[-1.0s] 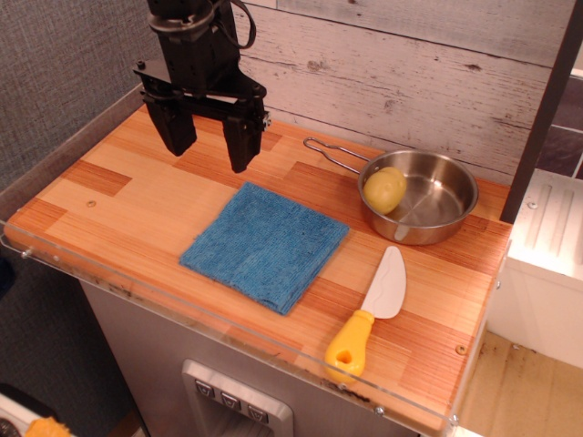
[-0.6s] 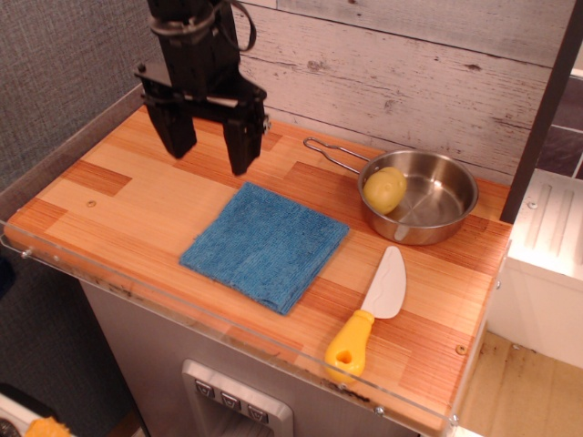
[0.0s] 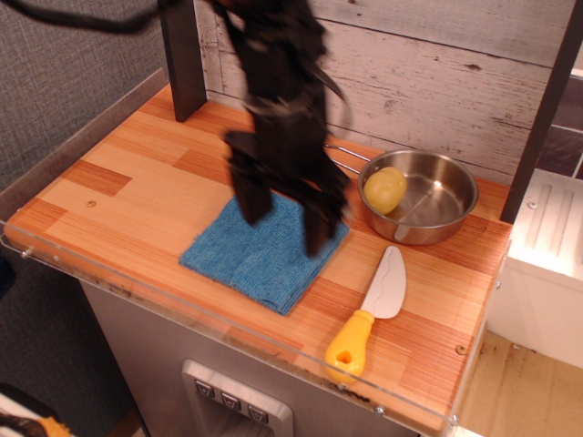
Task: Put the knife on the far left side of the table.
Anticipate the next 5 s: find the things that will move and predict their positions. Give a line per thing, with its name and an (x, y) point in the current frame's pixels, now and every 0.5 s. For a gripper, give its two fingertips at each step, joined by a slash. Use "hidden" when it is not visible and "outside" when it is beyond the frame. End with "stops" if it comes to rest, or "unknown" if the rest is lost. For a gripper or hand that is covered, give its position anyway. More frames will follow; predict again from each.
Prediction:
yellow-handled toy knife: (367, 319) (367, 319) (367, 319) (358, 280) (348, 242) (318, 191) (202, 93) (125, 108) (102, 136) (101, 175) (104, 181)
black robot gripper: (255, 220)/(313, 253) (310, 283)/(365, 334) (336, 325)/(393, 381) (318, 293)/(366, 336) (300, 261)/(340, 291) (265, 216)/(298, 235) (162, 119)/(192, 132) (85, 129)/(110, 143) (62, 157)/(87, 169) (60, 189)/(88, 204) (69, 185)/(105, 202)

